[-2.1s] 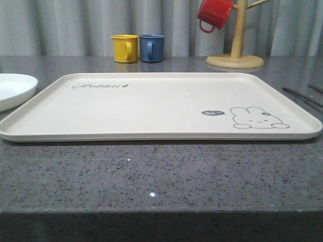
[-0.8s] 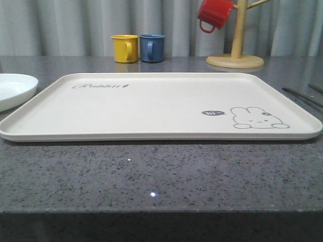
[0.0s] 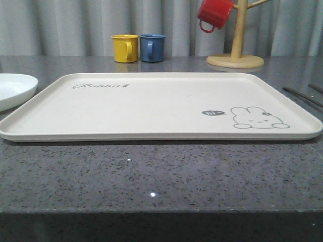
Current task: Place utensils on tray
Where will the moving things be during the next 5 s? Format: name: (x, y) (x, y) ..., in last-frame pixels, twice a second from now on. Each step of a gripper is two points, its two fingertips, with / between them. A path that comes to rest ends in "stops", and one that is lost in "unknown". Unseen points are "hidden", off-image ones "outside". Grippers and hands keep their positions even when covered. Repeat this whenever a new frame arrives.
white plate: (14, 91) (14, 91) (14, 91) (14, 91) (14, 91) (15, 91) (17, 68) (56, 67) (90, 96) (95, 104) (95, 104)
left gripper: outside outside outside outside outside outside outside (38, 66)/(30, 72) (54, 74)/(35, 83) (66, 51)/(34, 57) outside

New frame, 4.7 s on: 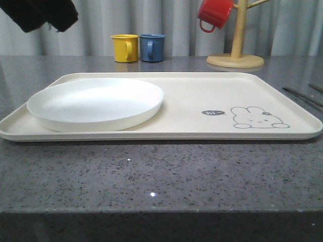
metal fork: (306, 98) (306, 98) (306, 98) (306, 98) (306, 98) (306, 98) (292, 68) (234, 80) (201, 101) (200, 108) (200, 108)
right gripper: outside outside outside outside (306, 110)/(322, 111) (313, 109)/(322, 111) (284, 73)/(292, 75) (224, 79)/(232, 81) (191, 99)/(203, 99) (229, 73)/(252, 71) outside

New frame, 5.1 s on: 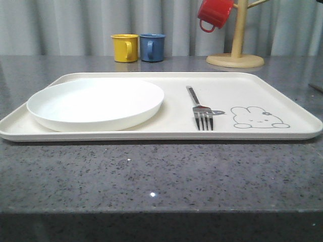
pair of metal chopsticks: (317, 88) (317, 88) (317, 88) (304, 78) (273, 73) (236, 102) (229, 108) stops
right gripper: outside outside outside outside (277, 80)/(289, 83) (236, 106)/(253, 110) (294, 66)/(306, 67) outside outside outside outside

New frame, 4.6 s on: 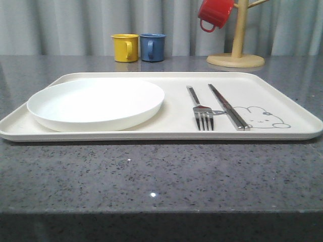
metal spoon: hidden hidden (312, 53) (276, 86) (268, 103) (267, 108) stops
right gripper: outside outside outside (260, 82)/(268, 84) (261, 82)/(272, 84) (275, 48)/(295, 50) outside outside outside outside outside

